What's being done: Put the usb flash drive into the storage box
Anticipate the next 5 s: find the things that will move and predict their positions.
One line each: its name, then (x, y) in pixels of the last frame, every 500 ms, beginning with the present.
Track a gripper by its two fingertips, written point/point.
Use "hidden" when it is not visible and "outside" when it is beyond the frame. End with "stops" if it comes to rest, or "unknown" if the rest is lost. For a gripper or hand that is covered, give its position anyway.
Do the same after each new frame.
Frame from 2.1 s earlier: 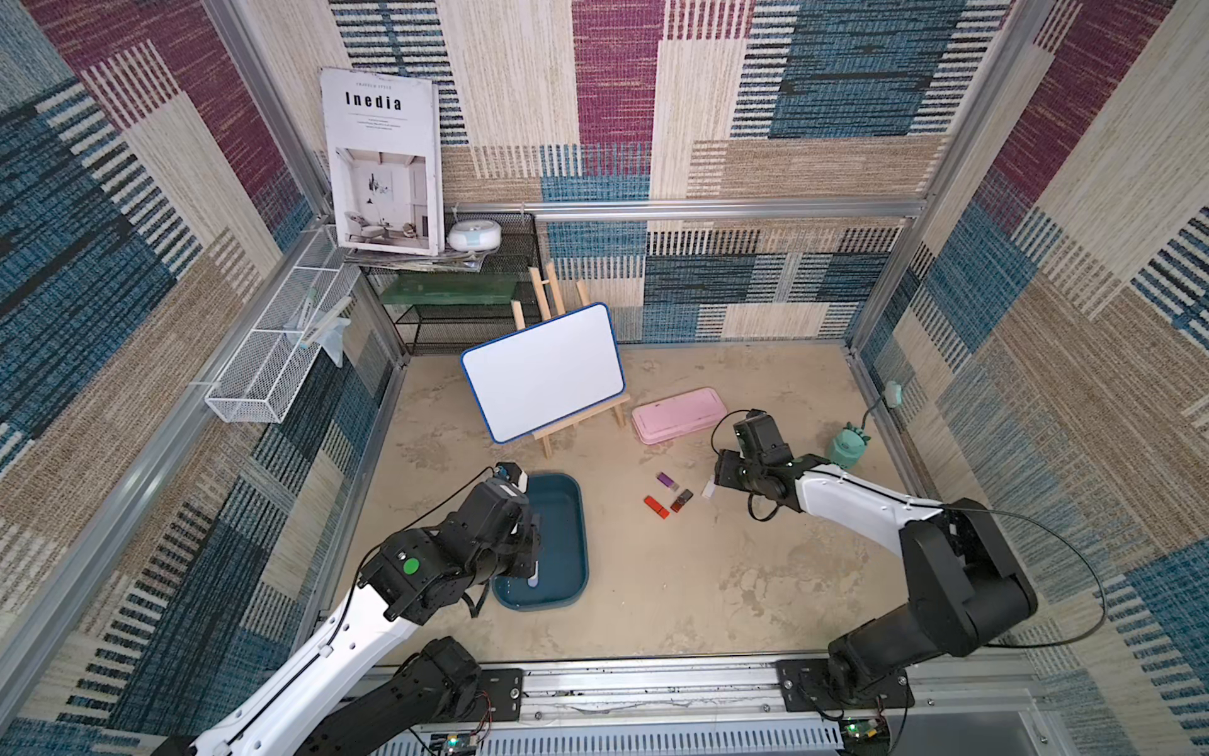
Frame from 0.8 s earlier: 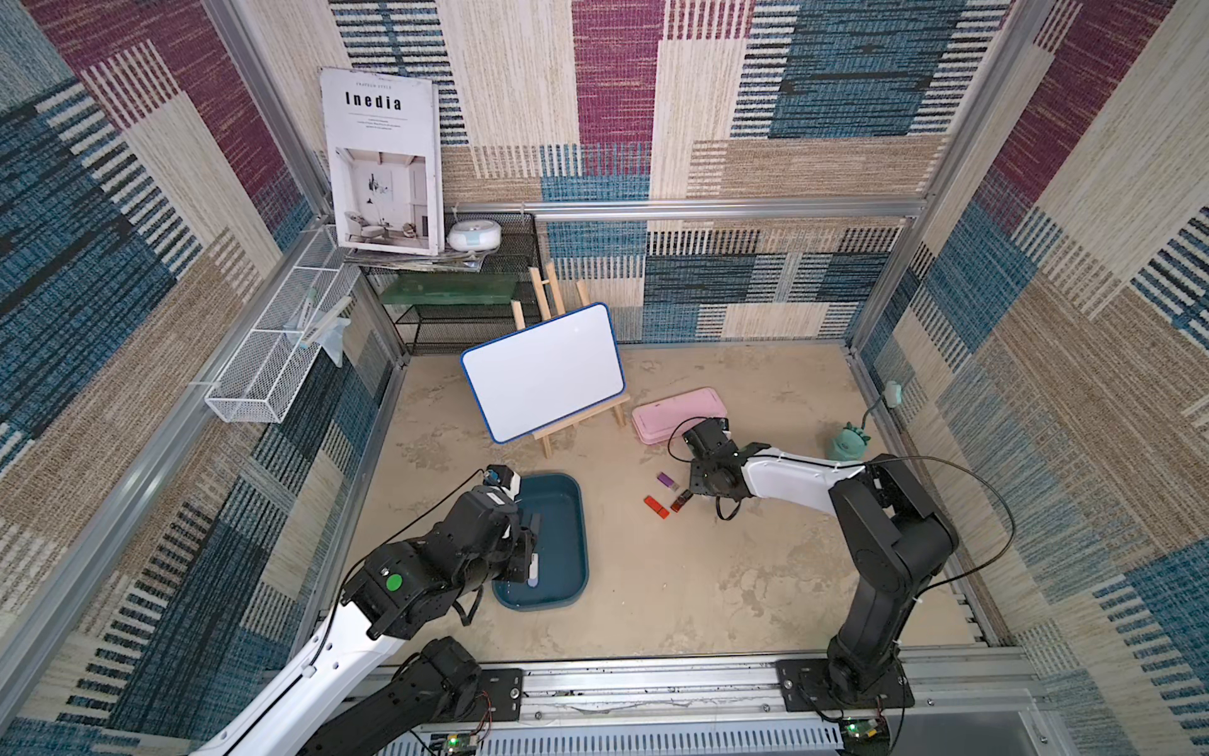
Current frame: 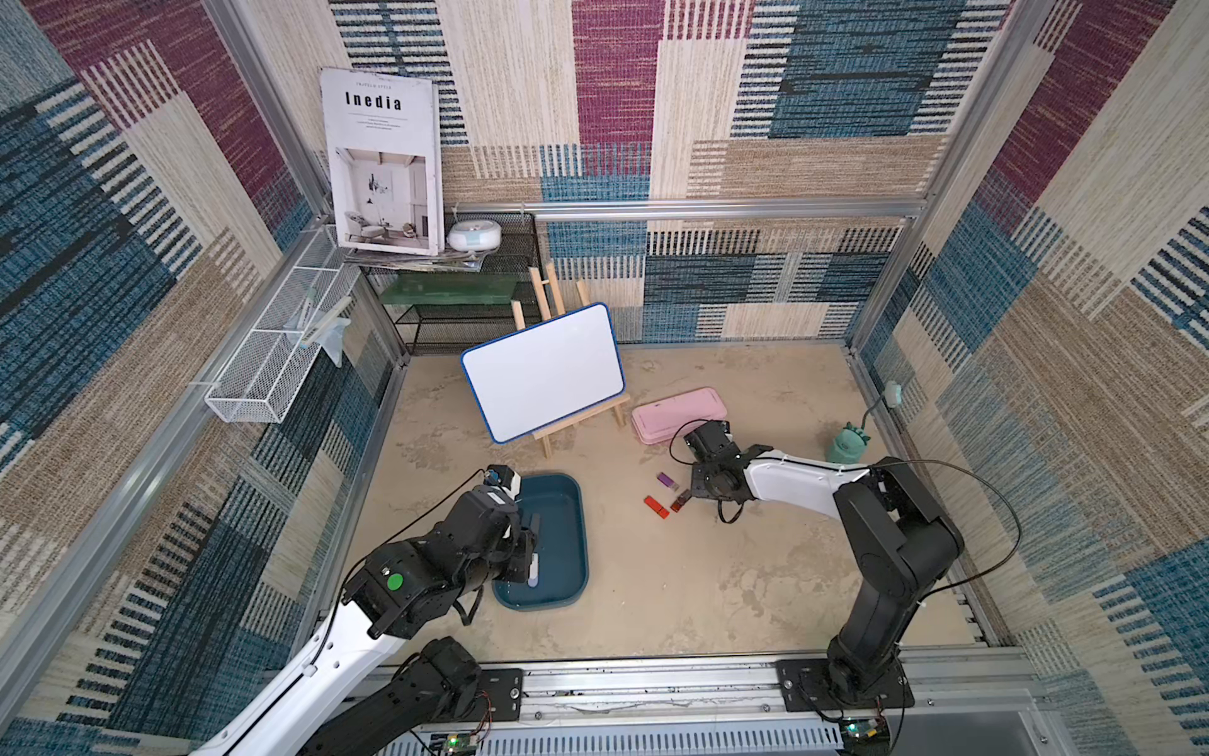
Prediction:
robot's left gripper: (515, 538)/(535, 539) (515, 538)/(535, 539) (508, 535)/(529, 536) (503, 533)/(524, 534) (504, 533)/(525, 534) (504, 533)/(525, 534) (504, 533)/(525, 534) (516, 535)/(539, 536) (598, 513)/(622, 514) (641, 515)/(664, 515) (649, 506)/(672, 507)
robot's right gripper: (706, 486)/(713, 487) (695, 483)/(702, 484) (603, 488)/(610, 487) (548, 514)/(555, 512) (549, 519)/(557, 517) (543, 521)/(561, 518) (541, 493)/(560, 490) (675, 460)/(699, 461) (756, 484)/(785, 491) stops

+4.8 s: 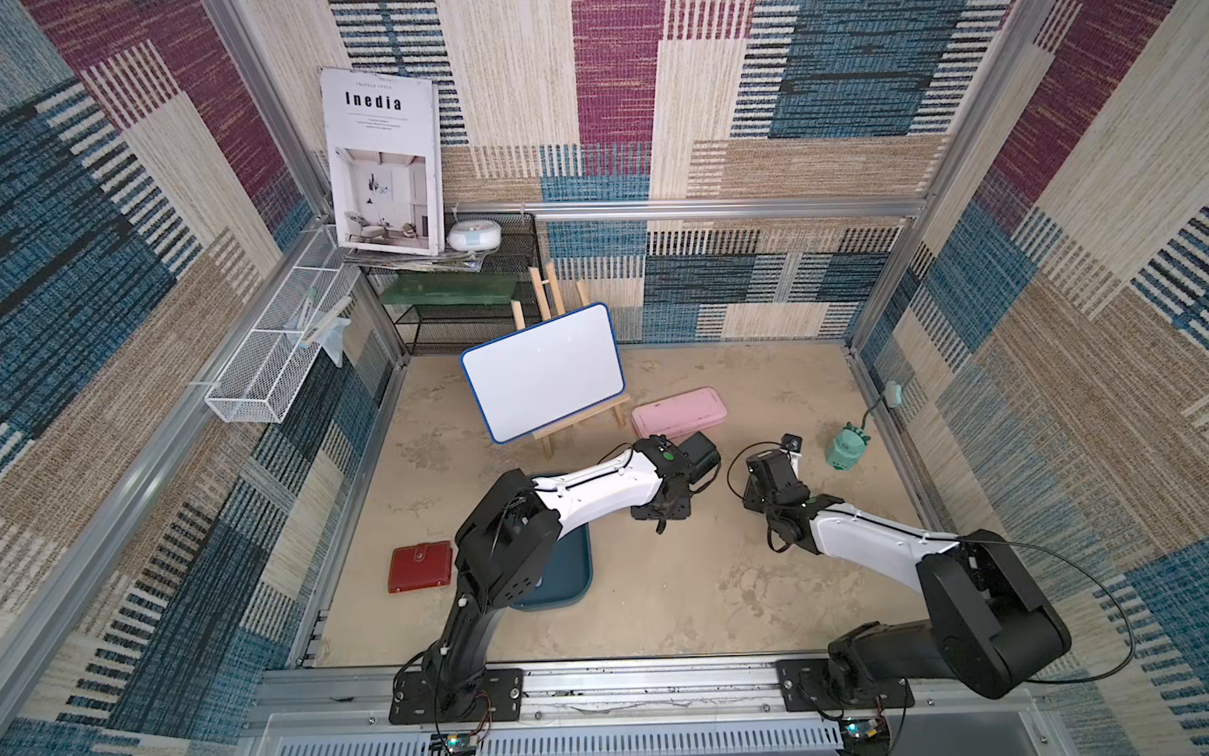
red USB flash drive: hidden (656, 507) (656, 507) (656, 507) hidden hidden hidden hidden hidden (561, 571) (561, 571)
robot's left gripper: (648, 509)/(671, 508) (645, 503)/(667, 504) (644, 502)/(666, 504) (644, 506)/(663, 508) (652, 507)/(657, 508) (645, 505)/(652, 506) (595, 516)/(603, 516) (551, 553)/(559, 552) (553, 567)/(561, 566) (552, 568)/(566, 567) (542, 534)/(561, 533)

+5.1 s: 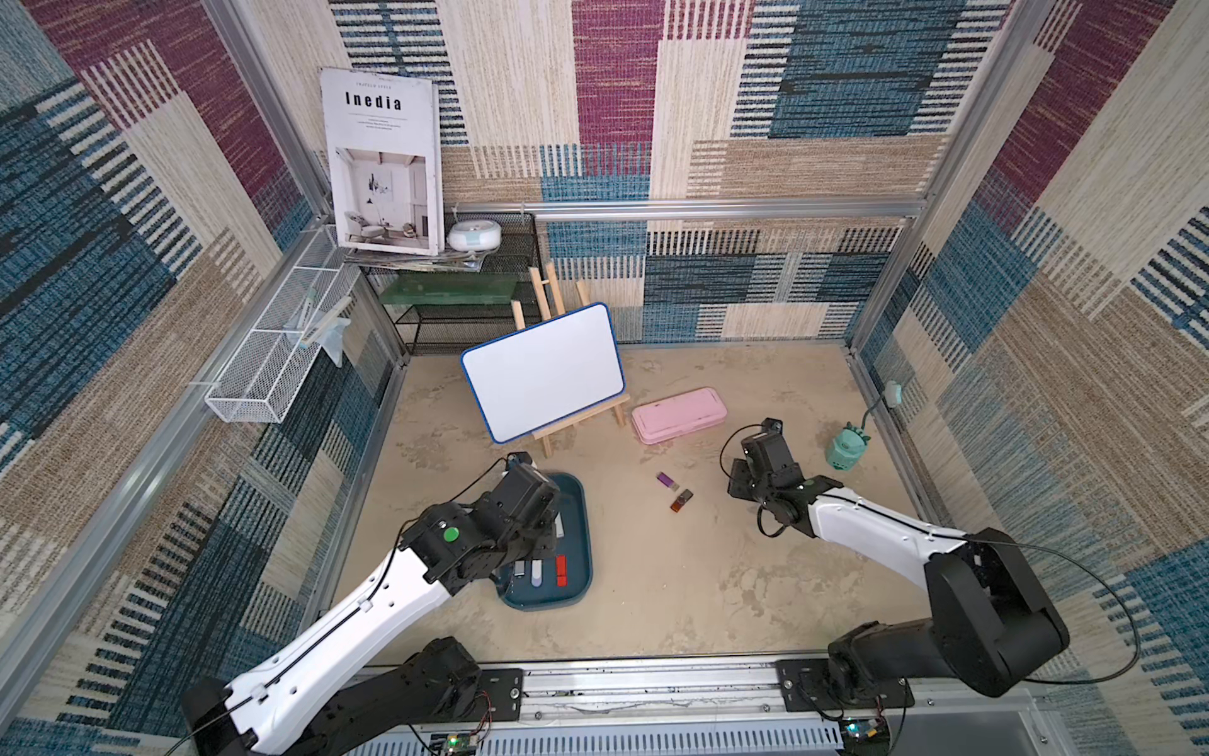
robot's left gripper: (530, 531)/(551, 530) (517, 546)/(538, 548) (520, 546)/(540, 548) (520, 546)/(540, 548) (520, 547)/(541, 548) (520, 547)/(541, 548) (520, 547)/(541, 548) (511, 542)/(532, 543) (476, 538)/(496, 535) stops
robot's right gripper: (733, 472)/(759, 477) (679, 499)/(708, 504) (670, 500)/(697, 504) (670, 498)/(693, 499) (663, 498)/(687, 497) (669, 506)/(688, 505) (672, 505)/(679, 504) (643, 495)/(652, 494) (568, 523)/(576, 521) (551, 543)/(560, 540) (565, 554)/(574, 552)

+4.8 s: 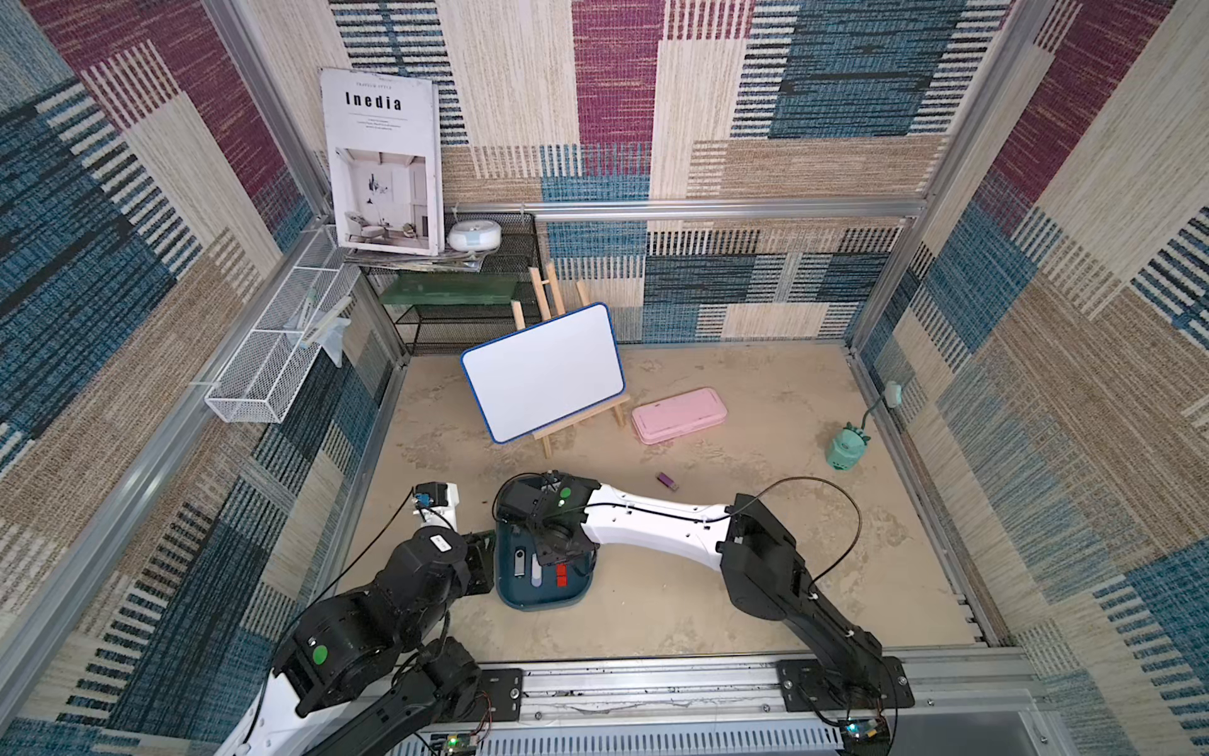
robot's left gripper: (474, 537)/(495, 534) (477, 538)/(497, 536) (478, 538)/(498, 536) (478, 538)/(499, 536) (523, 529)/(547, 528) (621, 508)/(645, 507) (666, 499)/(689, 498) (663, 494)/(684, 494) (663, 488)/(684, 489) stops
robot's right gripper: (559, 549)/(568, 546) (569, 558)/(578, 555) (566, 561)/(583, 556) (571, 520)/(591, 516) (715, 474)/(738, 476) (753, 482)/(777, 488) stops

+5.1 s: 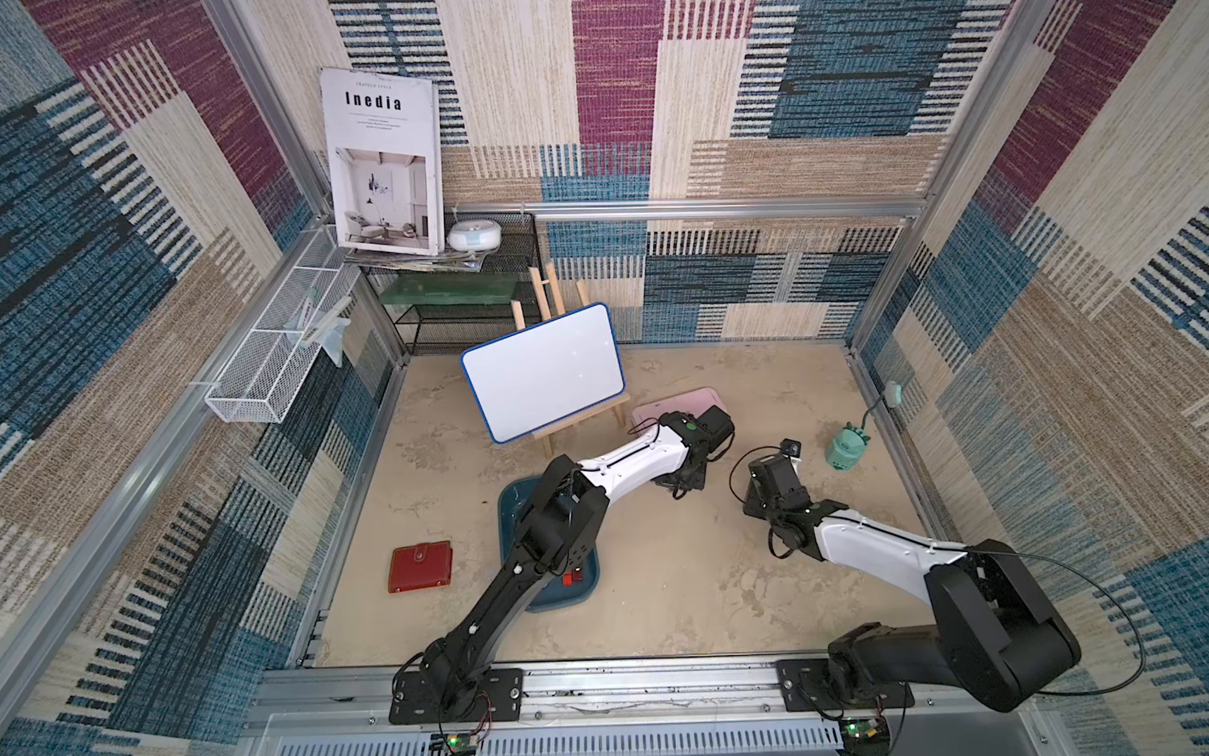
robot's left gripper: (668, 485)/(676, 487) (670, 486)/(678, 489) (642, 478)/(651, 480) (552, 531)/(561, 530) (574, 521)/(583, 519) (572, 523)/(581, 521) (569, 521)/(582, 518) (540, 495)/(557, 491) (451, 518)/(492, 510) (432, 504)/(470, 495) (457, 466)/(491, 462)
robot's right gripper: (754, 488)/(779, 495) (754, 488)/(779, 495) (752, 488)/(778, 495) (750, 489)/(775, 496) (749, 491)/(775, 497) (749, 490)/(774, 497) (748, 490)/(774, 497) (751, 487)/(776, 494) (771, 455)/(802, 462) (795, 457)/(832, 464) (809, 446)/(845, 453)

